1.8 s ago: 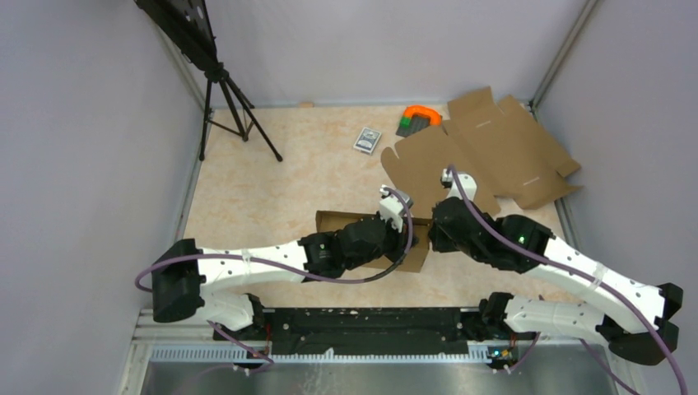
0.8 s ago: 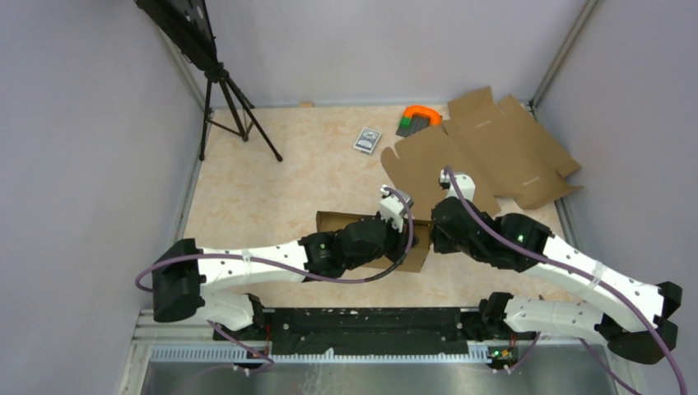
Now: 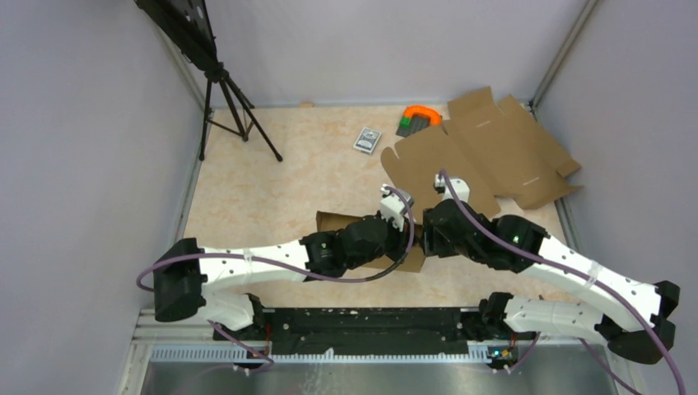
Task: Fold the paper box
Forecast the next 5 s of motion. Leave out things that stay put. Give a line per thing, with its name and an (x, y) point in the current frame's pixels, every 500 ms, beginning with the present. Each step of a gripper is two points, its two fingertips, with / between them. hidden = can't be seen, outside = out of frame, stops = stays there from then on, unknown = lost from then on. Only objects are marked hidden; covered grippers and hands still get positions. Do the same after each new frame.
robot's left gripper: (418, 238)/(418, 238) (417, 239)/(418, 240) (387, 242)/(397, 250) (301, 221)/(312, 224) (296, 216)/(305, 218) (308, 217)/(314, 218) (310, 218)/(312, 218) (311, 221)/(311, 221) (311, 223)/(311, 223) stops
robot's right gripper: (422, 241)/(436, 239) (422, 233)/(441, 229) (414, 231)/(445, 221) (399, 229)/(429, 215) (369, 215)/(394, 199) (337, 212)/(344, 204) (327, 214)/(330, 210) (326, 216)/(326, 216) (325, 218)/(325, 218) (324, 221)/(324, 221) (324, 224)/(324, 224)

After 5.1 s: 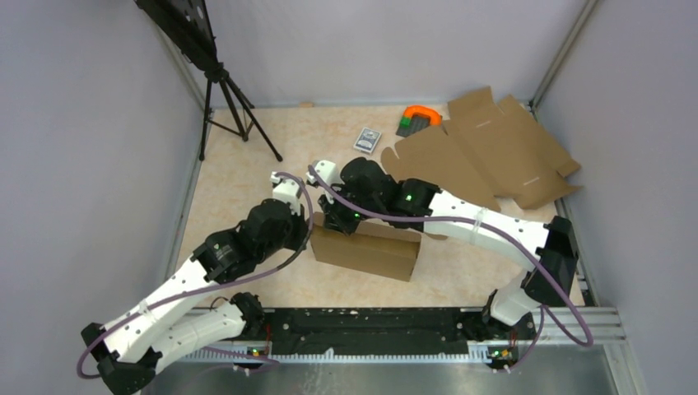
brown cardboard box: (365, 247) (365, 247) (364, 247) (364, 247) (363, 252) (361, 255) (361, 253) (361, 253) (361, 257) (361, 264) (360, 258)
robot's left gripper: (309, 228)/(309, 228) (295, 231)/(308, 234) (300, 212)/(300, 212) (311, 200)/(311, 200) (316, 217)/(316, 217) (312, 220)/(312, 220) (302, 215)/(302, 215) (310, 227)/(310, 227) (310, 234)/(310, 234) (309, 240)/(309, 240) (311, 210)/(311, 210)
robot's right gripper: (324, 226)/(324, 226) (325, 226)/(325, 225) (362, 217)/(366, 212) (414, 231)/(414, 231) (415, 241)/(415, 241) (414, 243)/(414, 243) (411, 235)/(411, 235) (409, 236)/(409, 236) (411, 240)/(411, 240) (413, 243)/(417, 240) (382, 251)/(399, 219)

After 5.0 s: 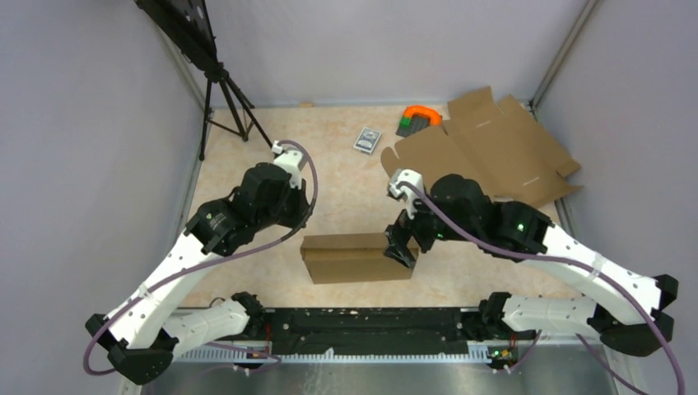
brown cardboard box: (360, 258) (359, 259) (359, 255) (366, 231) (372, 222) stops
robot's left gripper: (311, 210)/(311, 210) (303, 215)/(303, 215) (299, 219)/(299, 219) (291, 201)/(291, 201) (300, 161)/(304, 160) (310, 180)/(331, 164) (318, 194)/(334, 179) (320, 198)/(333, 182) (319, 202)/(331, 185) (314, 202)/(330, 183) (318, 207)/(329, 188)
robot's right gripper: (384, 251)/(402, 219) (362, 272)/(363, 236) (355, 268)/(355, 237) (363, 230)/(369, 210) (367, 218)/(378, 201) stops

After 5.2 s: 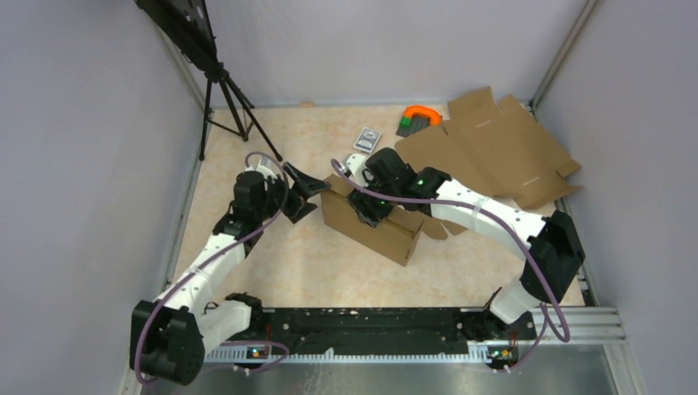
robot's left gripper: (316, 203)/(328, 184) (315, 203)/(326, 183) (317, 203)/(326, 184) (317, 208)/(324, 189) (307, 194)/(324, 182) (326, 173)/(326, 173) (365, 187)/(365, 187) (366, 199)/(366, 199) stops
robot's right gripper: (362, 218)/(373, 202) (361, 218)/(372, 202) (361, 218)/(372, 203) (361, 220)/(372, 203) (359, 224)/(376, 199) (386, 201)/(414, 178) (432, 212)/(432, 212) (416, 224)/(416, 224) (416, 215)/(416, 215) (418, 230)/(418, 230) (419, 238)/(419, 238)

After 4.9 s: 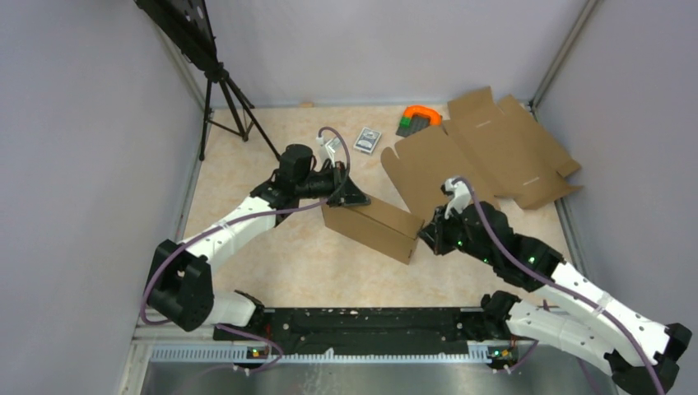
robot's left gripper: (370, 200)/(370, 200) (370, 200)/(370, 200) (371, 201)/(371, 201) (371, 200)/(371, 200) (372, 195)/(372, 195) (314, 177)/(319, 175) (306, 193)/(314, 189) (314, 188)/(318, 185) (311, 194)/(316, 191) (313, 202)/(321, 195) (310, 201)/(322, 196)
robot's right gripper: (418, 231)/(418, 231) (418, 215)/(418, 215) (415, 228)/(415, 228) (414, 231)/(414, 231) (400, 216)/(427, 198) (373, 222)/(396, 198) (366, 229)/(385, 204) (368, 233)/(381, 213) stops

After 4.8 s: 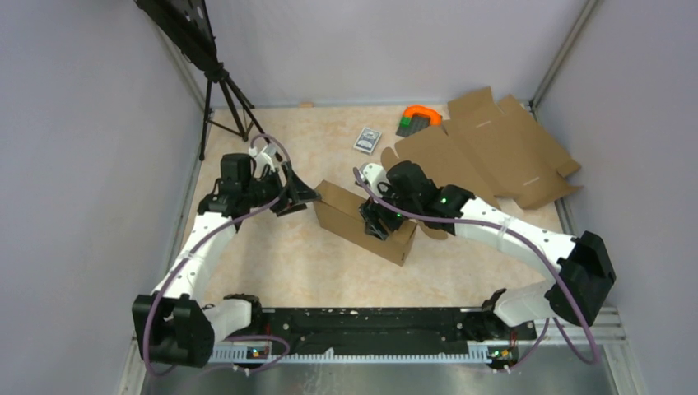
robot's left gripper: (308, 204)/(320, 196) (305, 189)/(316, 187) (303, 186)/(312, 186) (310, 189)/(313, 189) (310, 189)/(312, 189) (309, 191)/(312, 191) (309, 193)/(311, 192) (294, 194)/(309, 190) (302, 206)/(311, 195) (303, 190)/(307, 186) (303, 190)/(305, 189)

